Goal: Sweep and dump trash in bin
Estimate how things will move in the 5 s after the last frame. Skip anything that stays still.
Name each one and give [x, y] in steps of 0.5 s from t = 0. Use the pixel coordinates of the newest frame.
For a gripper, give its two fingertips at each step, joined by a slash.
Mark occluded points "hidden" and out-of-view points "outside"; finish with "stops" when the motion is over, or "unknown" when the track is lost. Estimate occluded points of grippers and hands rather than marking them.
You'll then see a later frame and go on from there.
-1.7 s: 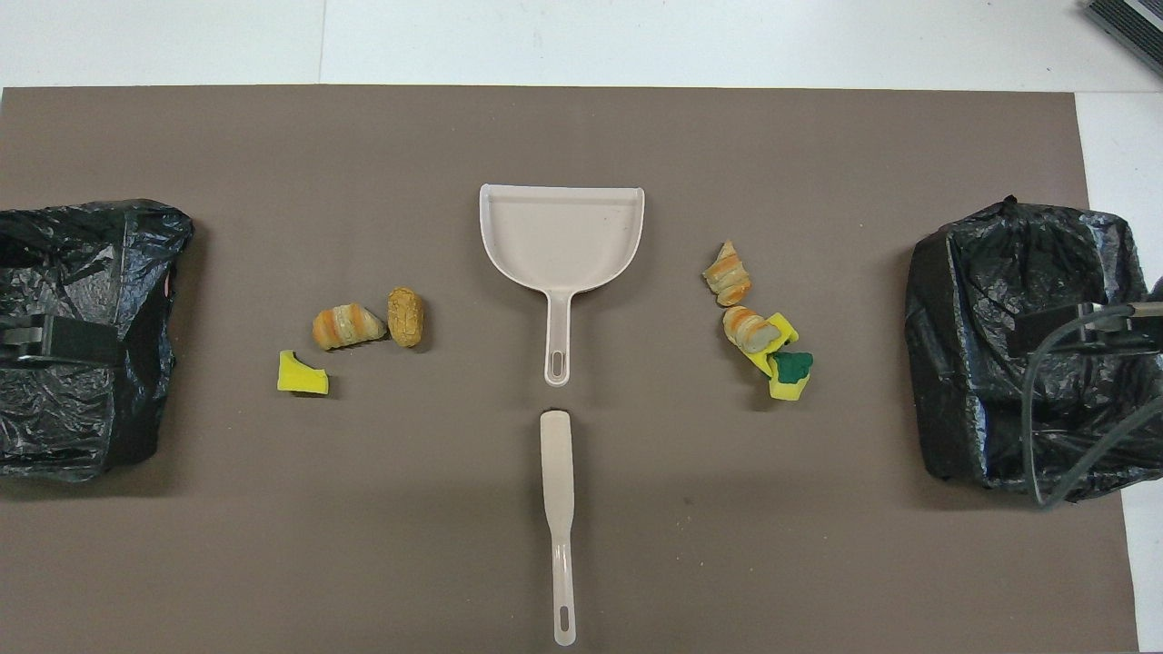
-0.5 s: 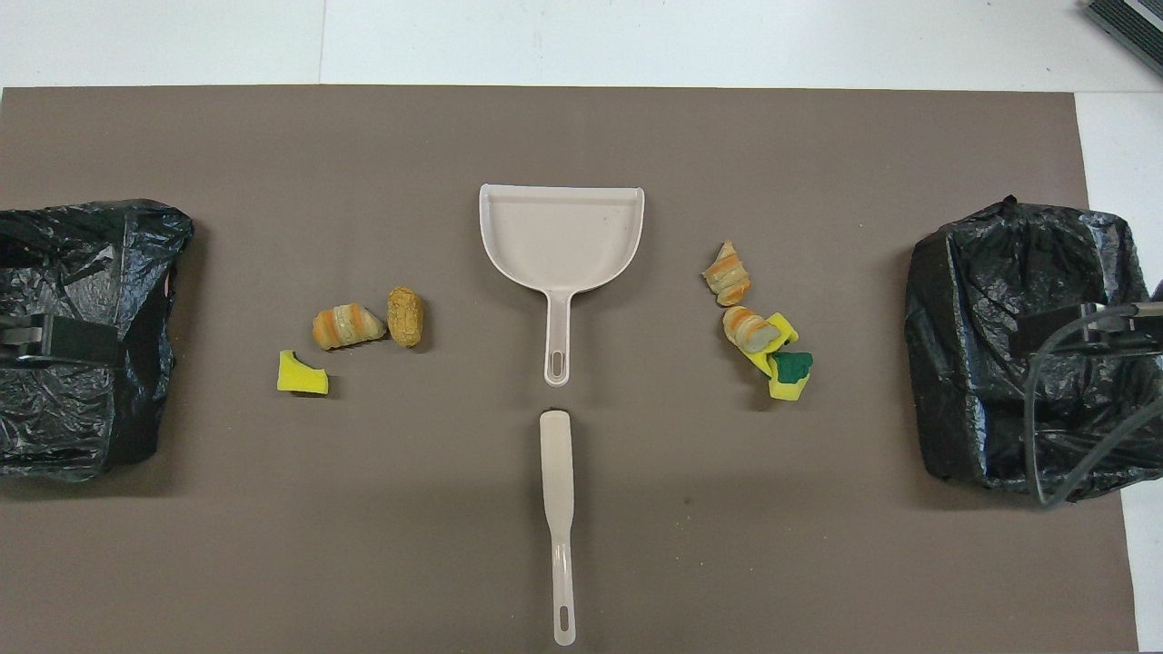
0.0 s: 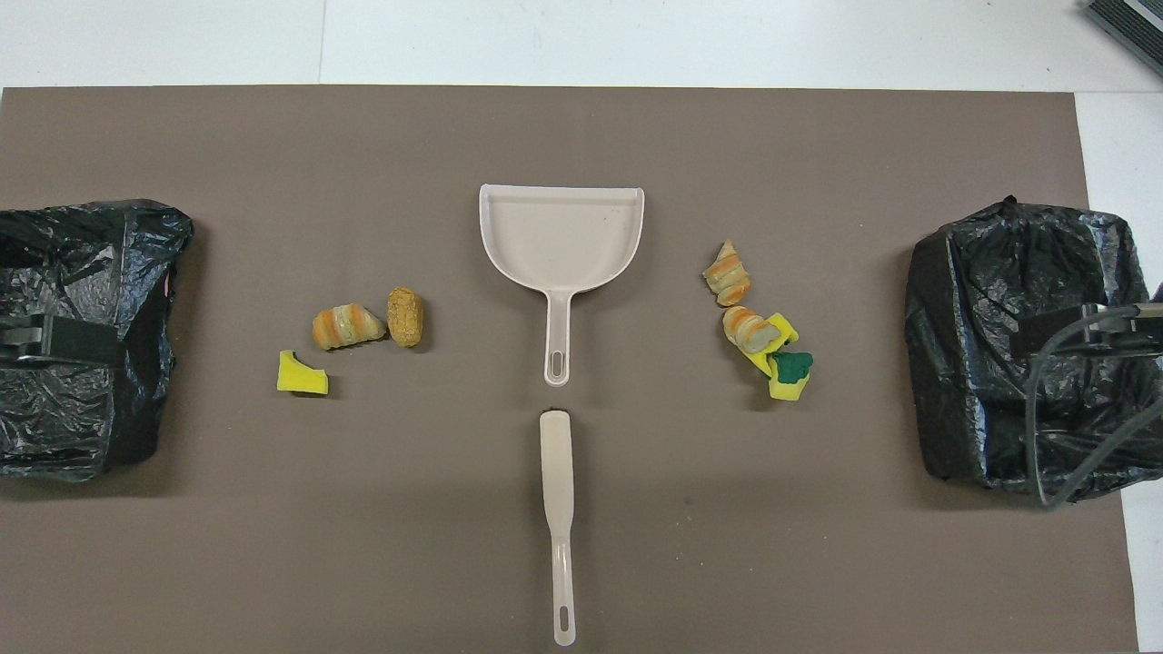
robot's right gripper: [1119, 348]/[1016, 347] [1119, 348]/[1016, 347] [1119, 348]/[1016, 347] [1118, 352]/[1016, 351] [1086, 350]/[986, 351] [975, 329]/[885, 332] [796, 309]/[716, 308] [675, 325]/[602, 316] [584, 334]/[518, 324] [577, 333]/[529, 328] [573, 325]/[551, 322]

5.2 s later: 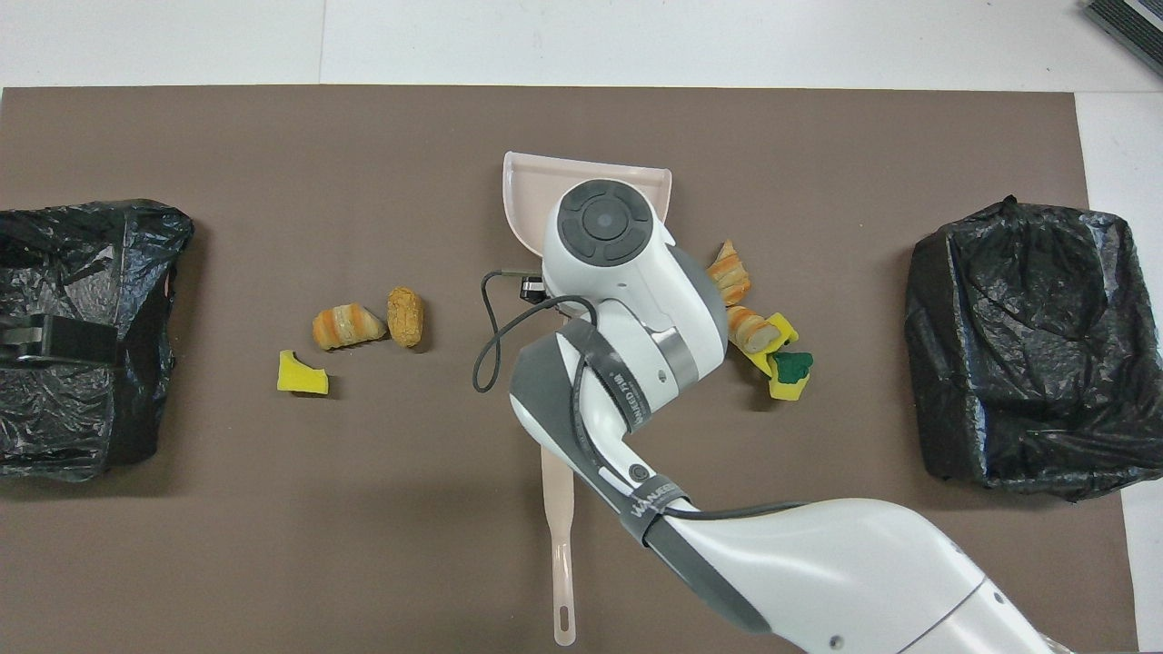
beige dustpan: [583, 245] [609, 207] [642, 254] [668, 287] [696, 316] [709, 334] [709, 334] [709, 336] [703, 338] [691, 340] [625, 347]
beige hand brush: [558, 521] [558, 521] [558, 521] [558, 521] [558, 521] [558, 521] [558, 521] [558, 521] [551, 520] [517, 497] [338, 425]
robot's left gripper: [112, 353]/outside [142, 368]/[27, 369] [363, 446]/[268, 443] [503, 515]/[420, 516] [580, 548]/[510, 547] [587, 560]/[517, 557] [578, 565]/[528, 562] [577, 553]/[532, 551] [559, 551]/[540, 551] [495, 519]/[475, 521] [326, 443]/[305, 448]
robot's right gripper: [591, 304]/[568, 302] [651, 276]/[628, 280] [713, 290]/[700, 309] [779, 289]/[778, 312] [790, 300]/[794, 323] [789, 302]/[793, 324] [789, 303]/[793, 326] [789, 304]/[793, 326] [778, 306]/[782, 328] [752, 311]/[756, 333] [700, 321]/[702, 343]

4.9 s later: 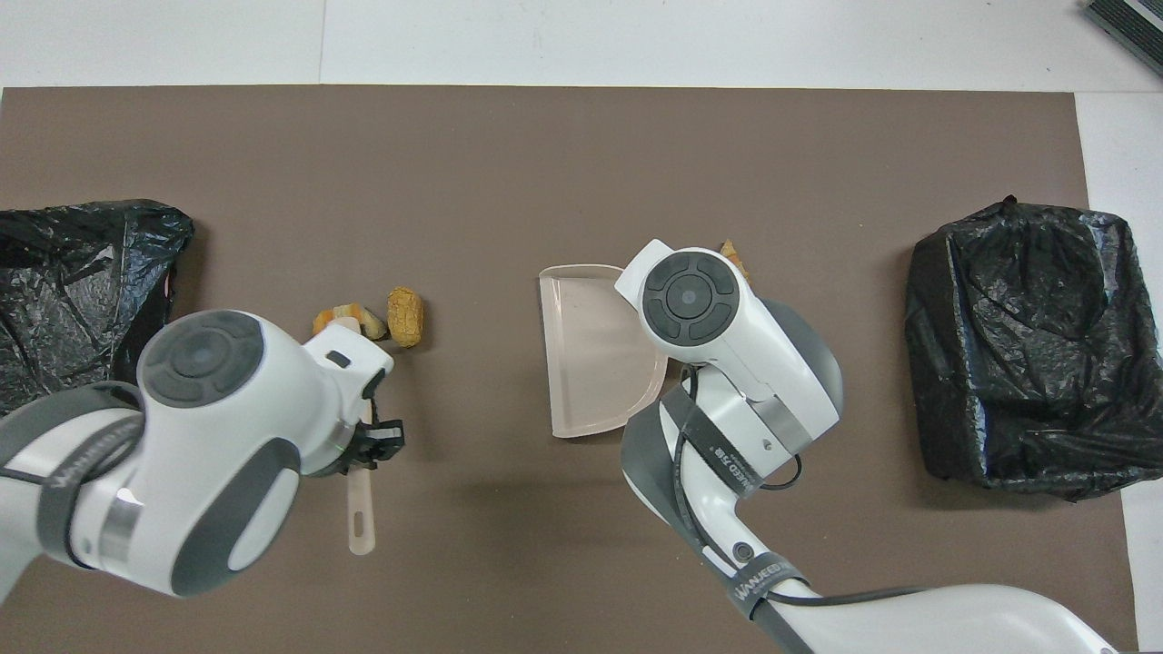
beige dustpan: [629, 347] [605, 349] [589, 349] [579, 349] [576, 349] [569, 347] [569, 347] [569, 347] [570, 346] [576, 347] [591, 352]
beige hand brush: [354, 431] [251, 394] [218, 376] [280, 376] [308, 374] [445, 394] [472, 392] [480, 388] [468, 405] [437, 407] [401, 387]
striped croissant piece: [347, 327] [347, 327] [347, 327] [347, 327] [360, 323] [472, 318] [483, 314] hidden hidden [463, 320] [473, 323]
small brown bread roll: [405, 316] [405, 316] [405, 316] [405, 316] [411, 316] [507, 287] [522, 287] [527, 289] [529, 288] [536, 289] [549, 294]
yellow sponge piece: hidden [302, 374] [302, 374] [328, 371] [351, 367] [475, 374] [522, 351] [532, 351] [532, 352] [538, 355] [551, 362]
robot's left gripper: [354, 453]/[333, 457] [222, 415]/[201, 418] [234, 409]/[214, 411] [285, 408]/[266, 408] [377, 406]/[358, 406] [450, 425]/[432, 425] [479, 423]/[461, 423] [489, 422]/[470, 421] [476, 448]/[456, 447] [386, 419]/[367, 420] [406, 416]/[389, 415]
robot's right gripper: [704, 321]/[706, 344] [677, 327]/[678, 350] [662, 331]/[662, 353] [661, 332]/[661, 354] [656, 335]/[656, 357] [651, 336]/[650, 358] [652, 336]/[651, 358] [654, 336]/[652, 358] [655, 337]/[654, 359] [671, 339]/[670, 361] [677, 337]/[677, 360]

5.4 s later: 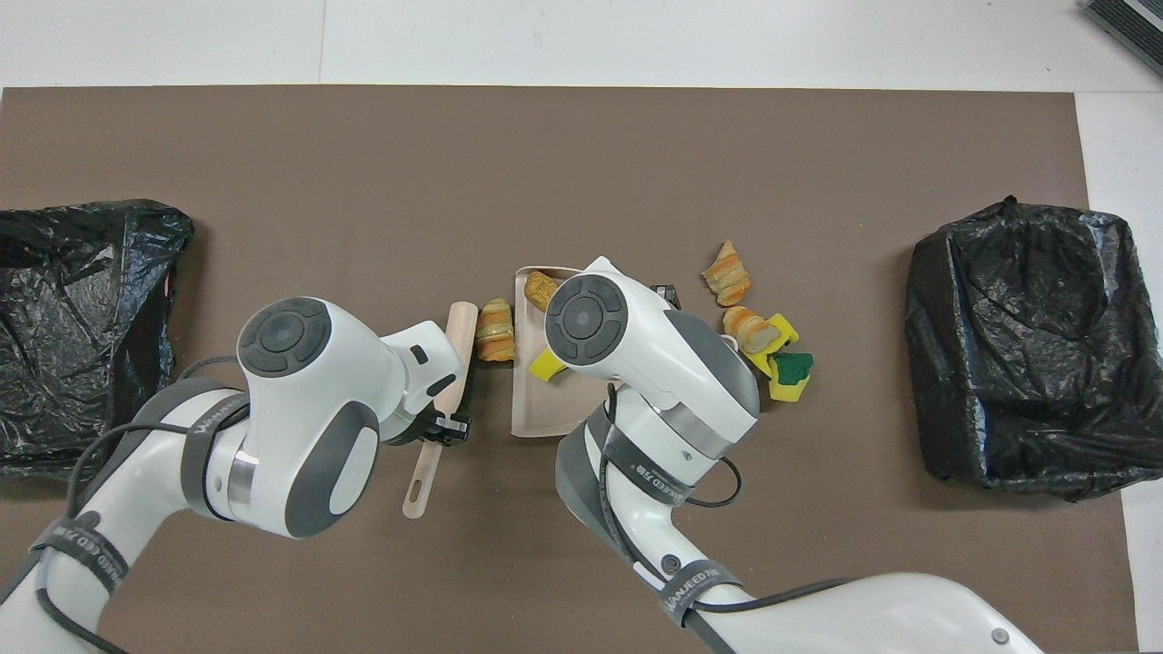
beige dustpan: [592, 352] [585, 350] [585, 348] [621, 342] [785, 320] [935, 299] [1065, 306] [1116, 334] [1134, 346] [1152, 345] [1161, 347]
beige hand brush: [445, 403] [500, 440] [483, 443] [448, 453] [523, 478] [559, 495] [574, 503] stops
striped croissant piece: [496, 331] [565, 369] [565, 367] [606, 362] [774, 340] [916, 321] [1041, 328] [1054, 358] [1008, 378] [992, 383] [992, 383]
small brown bread roll: [551, 294] [541, 296] [541, 294] [572, 289] [723, 266] [876, 243] [1008, 247] [1042, 280] [1020, 312] [1009, 330] [1018, 332]
yellow sponge piece: [552, 362] [594, 370] [595, 366] [637, 355] [809, 326] [959, 314] [1088, 323] [1120, 349] [1110, 367] [1128, 371] [1157, 374]
robot's left gripper: [447, 436]/[430, 433] [500, 476]/[483, 470] [472, 472]/[452, 471] [445, 498]/[423, 503] [543, 509]/[522, 510] [581, 531]/[562, 532] [586, 534]/[568, 535] [597, 526]/[550, 530] [536, 443]/[469, 464] [409, 372]/[343, 410] [237, 373]/[156, 399]
robot's right gripper: [677, 336]/[677, 358] [668, 334]/[668, 356] [668, 329]/[669, 351] [744, 287]/[749, 310] [901, 267]/[910, 291] [1106, 259]/[1111, 285] outside outside outside outside outside

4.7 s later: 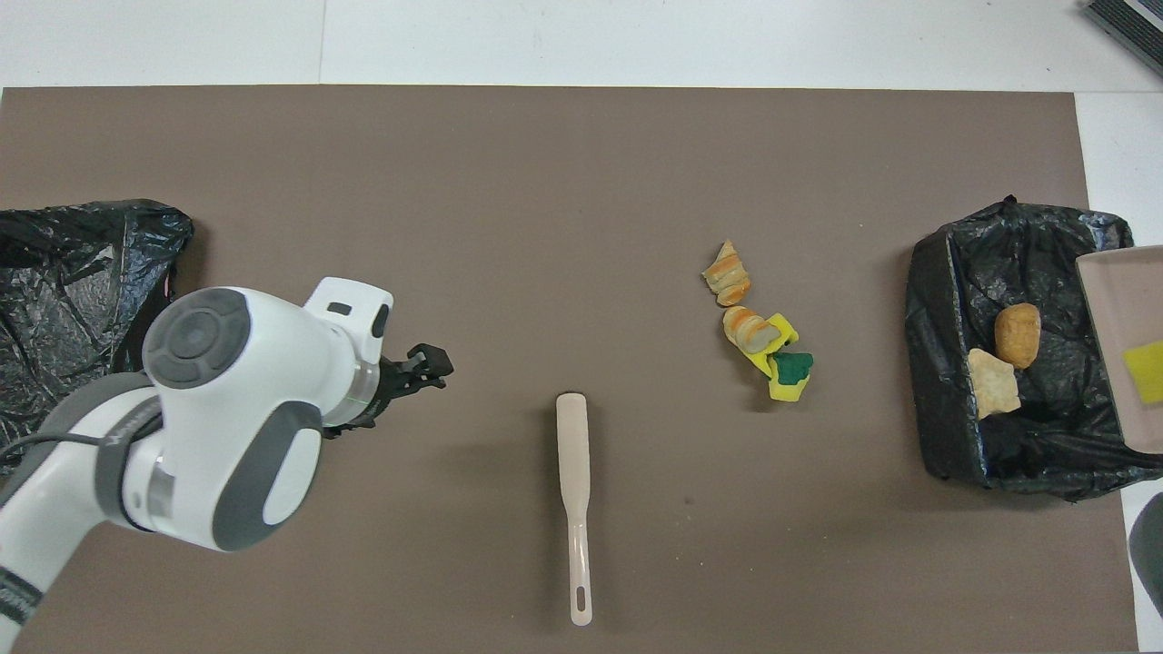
beige dustpan: [1161, 343] [1161, 349] [1161, 345] [1159, 345] [1139, 354] [1102, 358] [966, 335] [890, 304] [833, 231] [773, 227] [662, 257]
yellow sponge piece: [1148, 371] [1161, 376] [1156, 376] hidden hidden hidden [1085, 363] hidden hidden hidden hidden
robot's left gripper: [339, 377]/[268, 412] [198, 365]/[110, 386] [104, 369]/outside [78, 370]/outside [76, 367]/outside stops
robot's right gripper: outside outside outside outside outside outside [1091, 330]/[1090, 358] [1014, 325]/[1004, 351] [912, 317]/[889, 333] [752, 346]/[727, 351] [615, 361]/[592, 364]

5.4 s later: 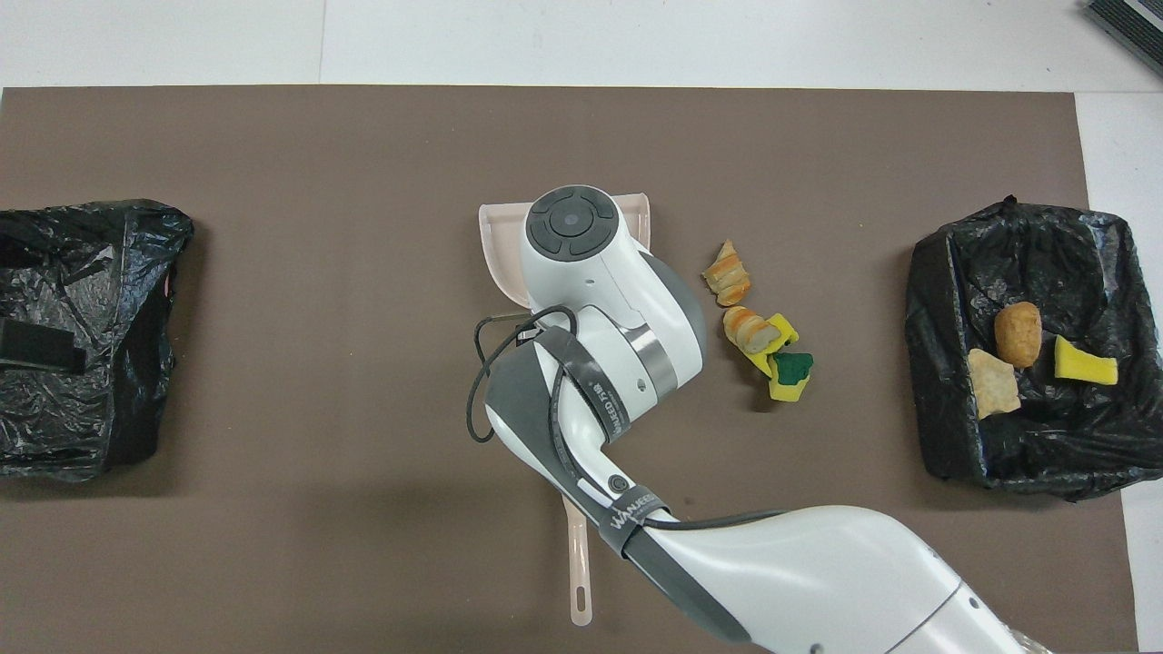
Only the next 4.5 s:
robot's right gripper: [588, 351]/[566, 351] [600, 338]/[551, 338] [633, 325]/[564, 334] [766, 255]/[694, 280] [887, 217]/[806, 241] [1023, 196]/[929, 210] [1099, 239]/[999, 238] [1112, 310]/[1013, 301] stops

